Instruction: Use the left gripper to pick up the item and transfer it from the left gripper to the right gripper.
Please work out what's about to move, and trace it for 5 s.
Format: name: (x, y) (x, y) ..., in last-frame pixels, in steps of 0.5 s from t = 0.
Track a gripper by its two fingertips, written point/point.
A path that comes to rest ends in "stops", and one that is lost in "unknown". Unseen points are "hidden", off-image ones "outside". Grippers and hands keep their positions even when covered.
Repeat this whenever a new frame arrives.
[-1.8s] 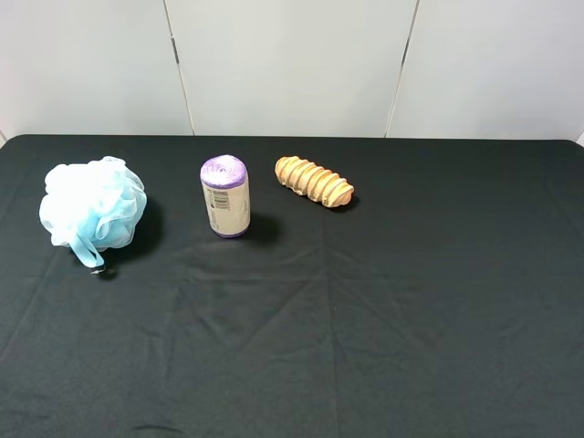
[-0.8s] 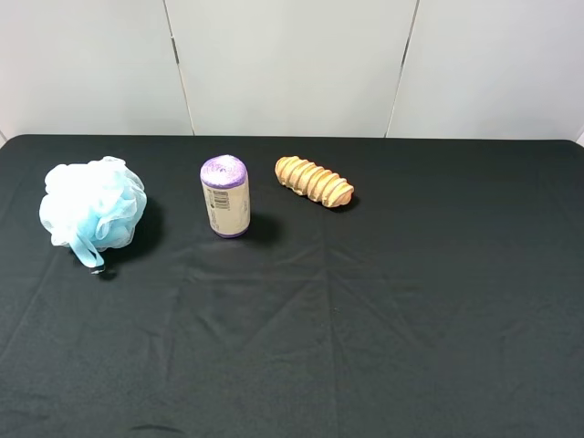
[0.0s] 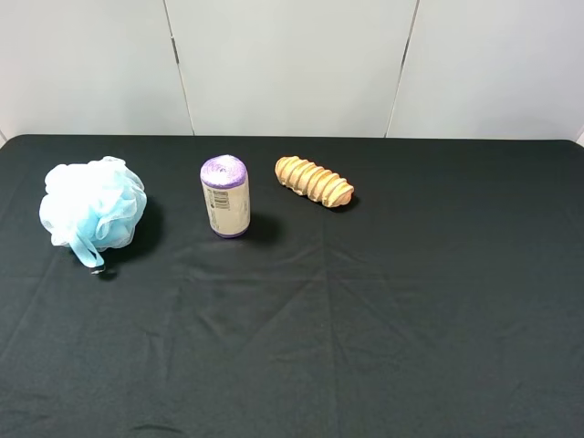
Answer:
blue and white mesh bath sponge: (93, 204) (93, 204) (93, 204) (93, 204) (95, 206) (98, 210) (100, 210) (80, 184) (50, 143) (50, 131) (145, 142)
left gripper: outside outside (40, 174)/(0, 175) (76, 182)/(11, 182) (107, 195)/(33, 193) (122, 209)/(57, 203) (120, 210)/(85, 205) (90, 181)/(75, 177) (49, 140)/(37, 137) (48, 129)/(35, 127) (143, 131)/(130, 132)

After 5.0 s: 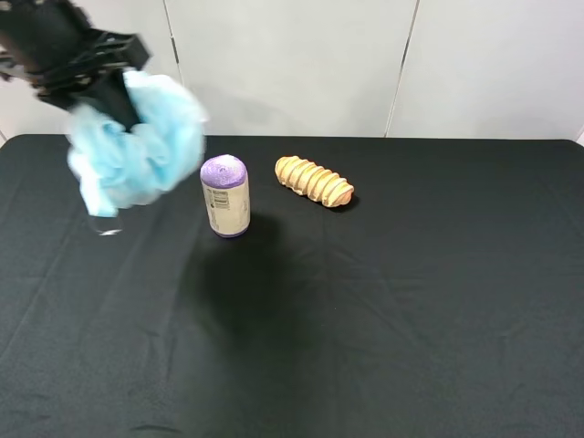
blue and white mesh bath sponge: (137, 141) (242, 159) (332, 166) (350, 165) (350, 162) (350, 159) (346, 157) (345, 148) (343, 144) (338, 148) (332, 155)
left gripper: (135, 130)/(122, 130) (234, 143)/(222, 144) (317, 144)/(304, 146) (333, 141)/(320, 144) (334, 138)/(321, 142) (334, 137)/(321, 141) (341, 137)/(328, 141) (349, 127)/(336, 132) (352, 122)/(339, 126) (356, 113)/(327, 131) (360, 101)/(309, 138)
right gripper: outside outside outside (524, 217)/(580, 125) (444, 170)/(500, 77) (362, 176)/(410, 87) (333, 201)/(373, 118) (325, 196)/(355, 134) (327, 181)/(342, 151) (328, 177)/(337, 160) (328, 176)/(336, 161)

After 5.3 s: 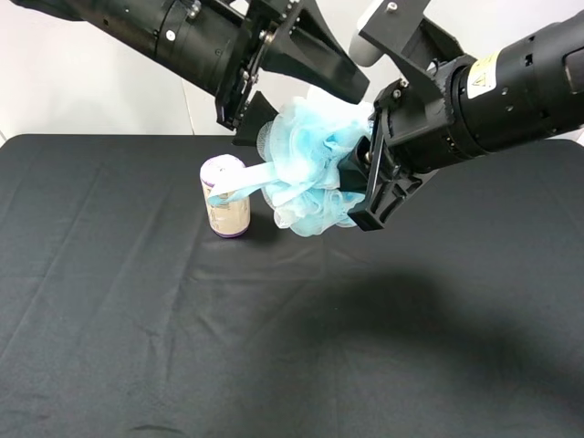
blue and white mesh bath sponge: (328, 159) (320, 155) (314, 153) (312, 154) (312, 154) (312, 155) (313, 159) (314, 162) (315, 165) (316, 167) (331, 189)
left gripper: (363, 94)/(299, 141) (299, 59)/(249, 110) (217, 45)/(172, 82) outside outside outside outside outside outside outside outside
right gripper: (328, 176)/(335, 162) (326, 170)/(334, 156) (326, 167)/(333, 152) (325, 167)/(333, 152) (325, 167)/(332, 152) (325, 168)/(332, 153) (325, 171)/(333, 156) (326, 174)/(333, 159) (326, 177)/(333, 162) (327, 179)/(334, 165) (342, 199)/(348, 186)

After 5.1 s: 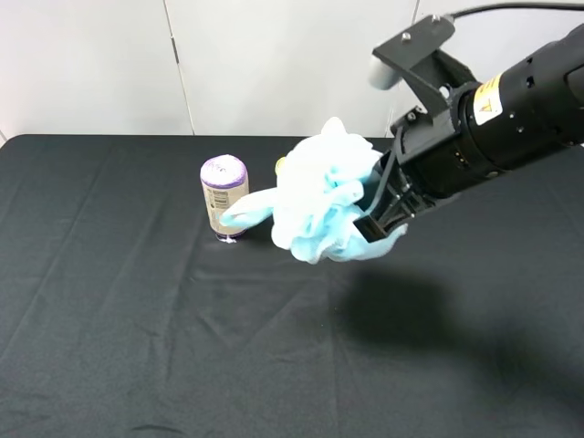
blue and white mesh bath sponge: (336, 196) (400, 208) (435, 240) (434, 258) (432, 264) (436, 263) (440, 266) (442, 267) stops
right gripper: (347, 205)/(353, 193) (403, 218)/(408, 206) (433, 246)/(438, 236) (433, 266)/(439, 256) (428, 279)/(440, 267) (422, 283)/(464, 264) (471, 253)/(509, 247) (571, 233)/(581, 229) outside outside outside

